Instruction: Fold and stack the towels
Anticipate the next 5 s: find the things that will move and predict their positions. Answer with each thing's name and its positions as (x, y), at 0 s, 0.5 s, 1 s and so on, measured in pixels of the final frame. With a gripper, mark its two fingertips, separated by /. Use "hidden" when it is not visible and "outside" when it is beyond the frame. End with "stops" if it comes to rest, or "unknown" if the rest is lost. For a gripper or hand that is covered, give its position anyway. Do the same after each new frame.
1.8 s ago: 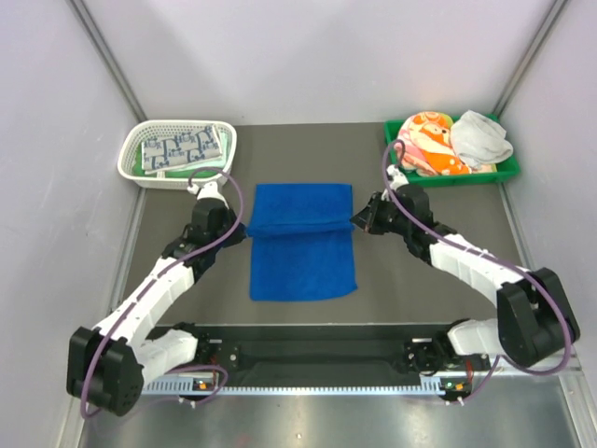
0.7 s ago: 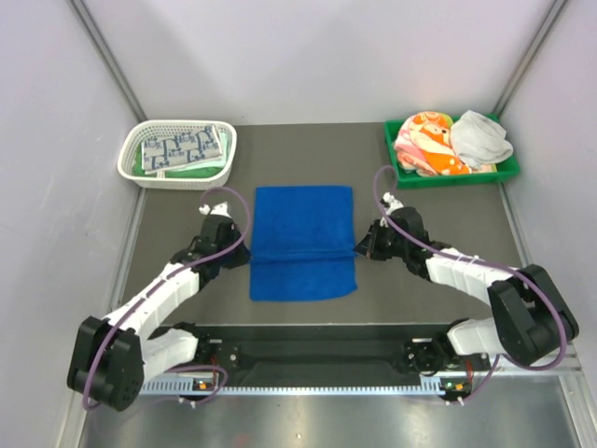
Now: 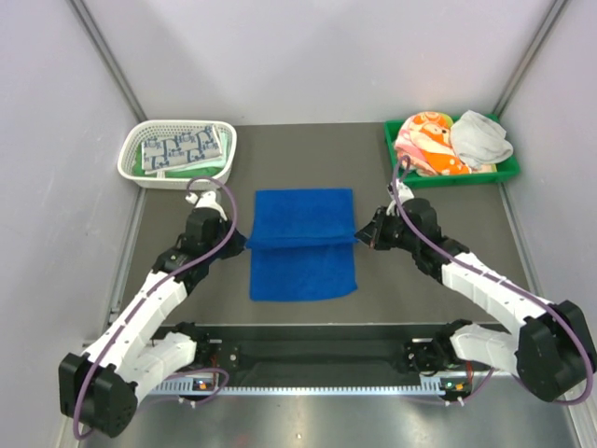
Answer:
robot's left gripper: (245, 240)/(245, 240) (249, 267)/(249, 267) (252, 273)/(252, 273) (252, 283)/(256, 282) (246, 283)/(253, 279) (245, 290)/(254, 282) (250, 288)/(253, 285) (253, 288)/(253, 288) (254, 286)/(254, 286) (250, 279)/(250, 279) (248, 296)/(248, 296)
robot's right gripper: (355, 235)/(355, 235) (356, 265)/(356, 265) (352, 271)/(354, 271) (356, 276)/(358, 276) (354, 280)/(359, 280) (353, 276)/(360, 277) (351, 275)/(358, 277) (348, 276)/(352, 278) (351, 277)/(351, 277) (357, 277)/(357, 277) (360, 295)/(360, 295)

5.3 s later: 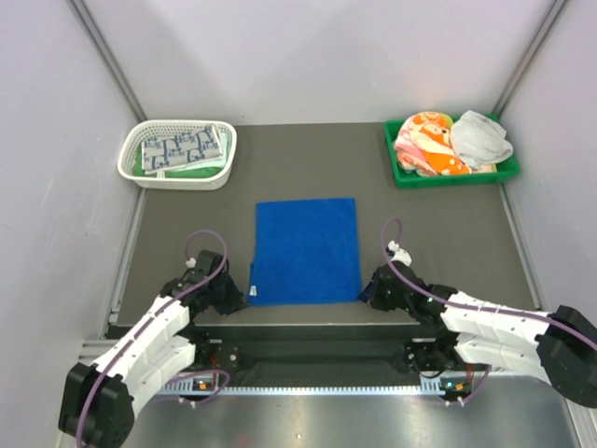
blue towel: (306, 252) (306, 252) (306, 252) (306, 252) (306, 252) (306, 252) (306, 252) (307, 250) (317, 240) (318, 237) (322, 234)
robot's left gripper: (248, 303)/(248, 303) (244, 280)/(252, 274) (237, 244)/(250, 236) (247, 211)/(261, 202) (255, 205)/(265, 199) (260, 204)/(264, 202) (261, 203)/(261, 203) (260, 200)/(260, 200) (264, 196)/(264, 196) (250, 195)/(250, 195) (247, 200)/(247, 200)
robot's right gripper: (359, 297)/(360, 297) (350, 267)/(364, 270) (360, 217)/(374, 222) (349, 197)/(361, 200) (347, 199)/(358, 202) (349, 199)/(356, 201) (352, 201)/(353, 201) (354, 201)/(354, 201) (370, 181)/(370, 181) (384, 190)/(384, 190) (399, 198)/(399, 198)

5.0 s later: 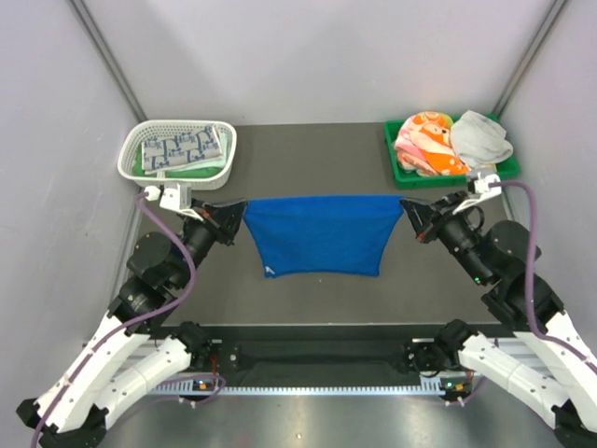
blue towel: (323, 233) (321, 226) (320, 220) (319, 215) (320, 210) (321, 209) (321, 219) (320, 229) stops
robot's left gripper: (246, 199)/(246, 199) (249, 175)/(249, 175) (272, 159)/(272, 159) (268, 164)/(268, 164) (270, 159)/(270, 159) (271, 154)/(271, 154) (268, 179)/(268, 179) (265, 219)/(265, 219) (262, 239)/(270, 236) (264, 220)/(269, 219) (269, 247)/(272, 246)
robot's right gripper: (402, 197)/(402, 197) (400, 178)/(400, 178) (369, 166)/(369, 166) (366, 162)/(366, 162) (372, 154)/(372, 154) (370, 152)/(370, 152) (375, 181)/(375, 181) (371, 225)/(371, 225) (371, 237)/(377, 238) (364, 229)/(373, 229) (367, 250)/(370, 251)

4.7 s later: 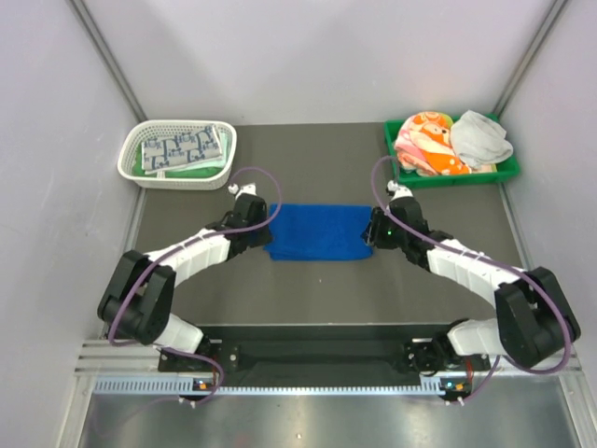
blue towel: (320, 232) (320, 232) (323, 233) (327, 234) (324, 230) (301, 206) (276, 181) (252, 163) (225, 151) (204, 147) (190, 149)
robot's left gripper: (267, 237)/(271, 236) (265, 250)/(273, 248) (259, 235)/(275, 228) (279, 236)/(294, 231) (289, 232)/(289, 232) (262, 187)/(262, 187) (242, 157)/(242, 157) (216, 141)/(216, 141) (187, 135)/(187, 135) (168, 140)/(168, 140) (145, 141)/(145, 141)
robot's right gripper: (363, 236)/(372, 236) (370, 251)/(371, 252) (376, 250)/(377, 250) (381, 248)/(381, 248) (372, 243)/(389, 246) (370, 219)/(393, 223) (367, 209)/(390, 212) (364, 212)/(387, 213) (352, 208)/(375, 207) (339, 213)/(361, 211) (334, 217)/(356, 213)

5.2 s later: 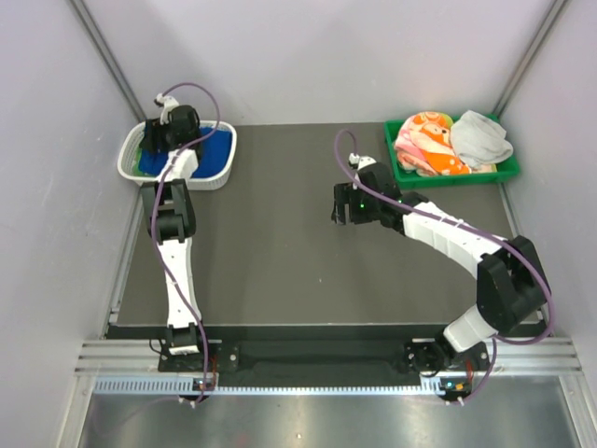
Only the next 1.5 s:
robot's left gripper: (139, 147)/(153, 142) (144, 159)/(161, 153) (168, 158)/(186, 147) (269, 187)/(292, 184)
robot's right gripper: (333, 217)/(356, 214) (332, 217)/(355, 213) (333, 212)/(359, 208) (346, 203)/(377, 201)

